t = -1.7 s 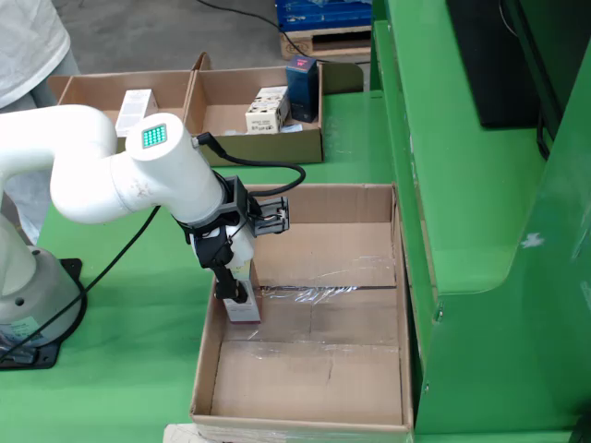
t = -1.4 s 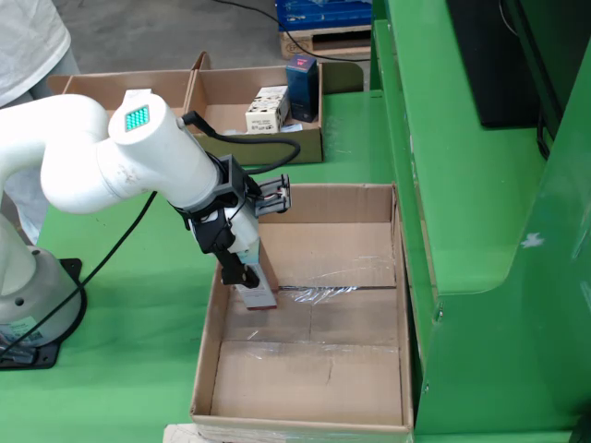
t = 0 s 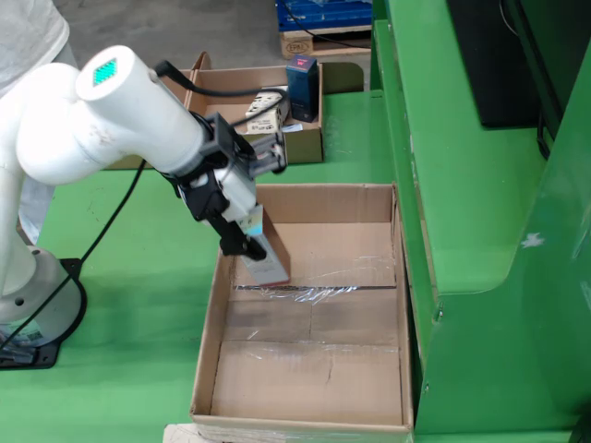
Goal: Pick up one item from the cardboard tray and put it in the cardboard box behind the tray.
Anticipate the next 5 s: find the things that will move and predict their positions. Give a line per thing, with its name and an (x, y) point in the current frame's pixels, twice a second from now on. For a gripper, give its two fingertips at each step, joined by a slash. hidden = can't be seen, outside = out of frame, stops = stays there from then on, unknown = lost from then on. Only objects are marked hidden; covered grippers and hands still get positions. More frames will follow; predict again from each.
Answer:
red and silver product carton: (263, 246) (262, 235) (263, 225) (263, 226) (263, 225) (263, 225) (263, 225) (263, 225) (267, 216) (277, 195) (294, 174)
robot's right gripper: (258, 229)/(258, 261) (255, 219)/(255, 252) (255, 207)/(255, 241) (255, 207)/(256, 240) (255, 207)/(256, 240) (255, 207)/(256, 240) (255, 207)/(256, 240) (255, 207)/(256, 240) (259, 199)/(260, 232) (270, 178)/(273, 209) (283, 156)/(290, 185)

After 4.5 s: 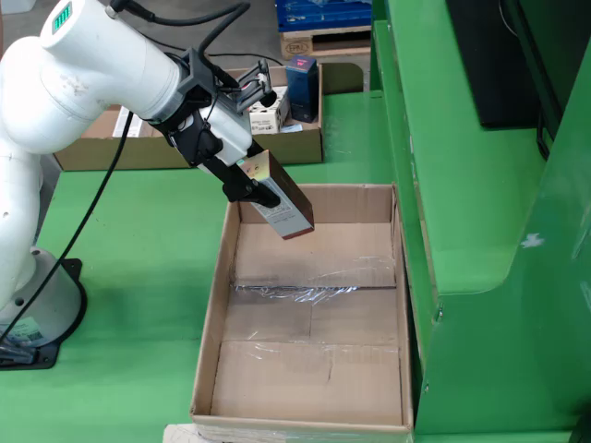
red and silver product carton: (277, 195) (294, 174) (289, 158) (284, 142) (273, 128) (261, 114) (254, 109) (247, 105) (238, 106) stops
robot's right gripper: (270, 178)/(273, 209) (283, 156)/(290, 185) (280, 137)/(291, 163) (273, 126)/(286, 150) (261, 115)/(277, 137) (248, 98)/(266, 117) (240, 91)/(259, 109) (233, 90)/(254, 106) (226, 89)/(250, 102) stops

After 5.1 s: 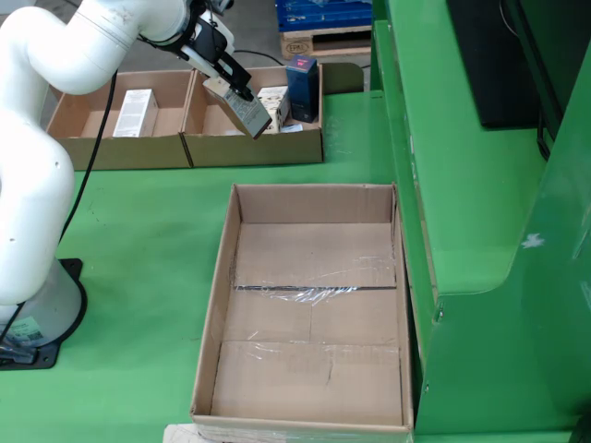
red and silver product carton: (238, 106) (238, 106) (238, 106) (238, 106) (238, 106) (238, 106) (238, 106) (238, 106) (238, 106) (231, 102) (227, 77)
robot's right gripper: (226, 88)/(249, 102) (226, 88)/(249, 102) (226, 88)/(249, 102) (226, 88)/(249, 102) (226, 88)/(249, 102) (226, 88)/(249, 102) (226, 88)/(249, 102) (226, 88)/(249, 102) (226, 88)/(249, 102) (216, 85)/(240, 97) (210, 67)/(236, 76)

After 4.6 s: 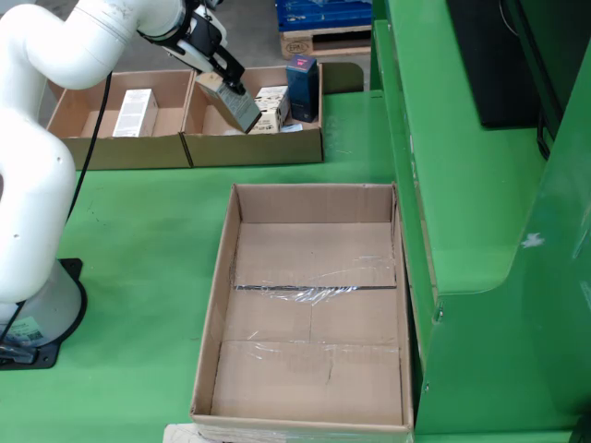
red and silver product carton: (229, 101) (226, 71) (217, 41) (201, 13) (175, 9) (139, 13) (114, 21) (115, 26) (125, 48) (130, 78) (133, 89)
robot's right gripper: (216, 83)/(241, 95) (210, 59)/(236, 65) (199, 26)/(226, 28) outside outside outside (89, 13)/(117, 6) (100, 9)/(129, 5) (112, 34)/(141, 34) (121, 72)/(148, 76) (125, 77)/(152, 82)

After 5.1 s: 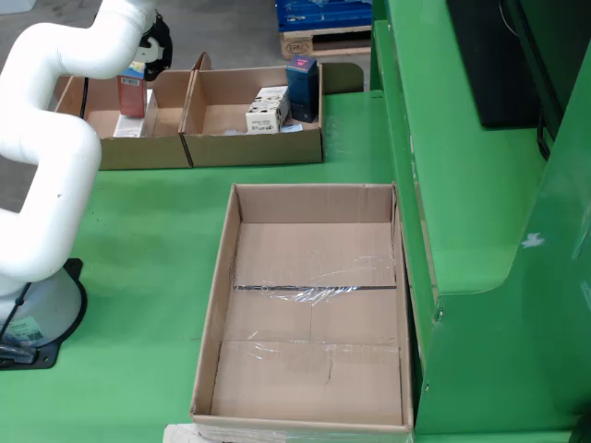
red and silver product carton: (133, 90) (133, 90) (133, 90) (133, 90) (138, 90) (151, 90) (168, 90) stops
robot's right gripper: (125, 77)/(152, 82) (126, 77)/(153, 82) (126, 77)/(153, 82) (120, 76)/(158, 82) (112, 74)/(171, 85) (107, 70)/(176, 83) stops

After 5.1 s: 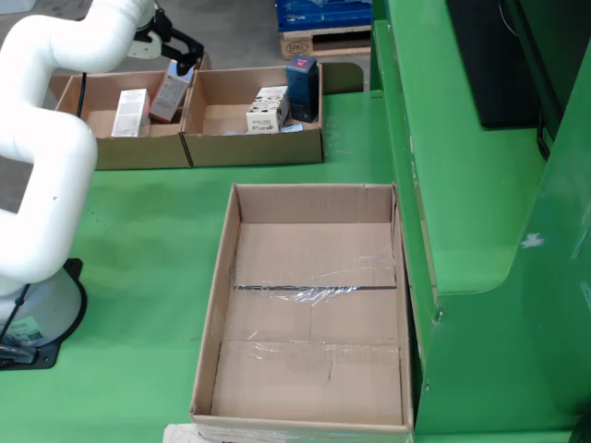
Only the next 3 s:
robot's right gripper: (110, 64)/(180, 77) (114, 63)/(185, 85) (112, 63)/(181, 98) (111, 81)/(175, 126) (112, 93)/(171, 136) (121, 110)/(163, 158) (106, 104)/(135, 165)

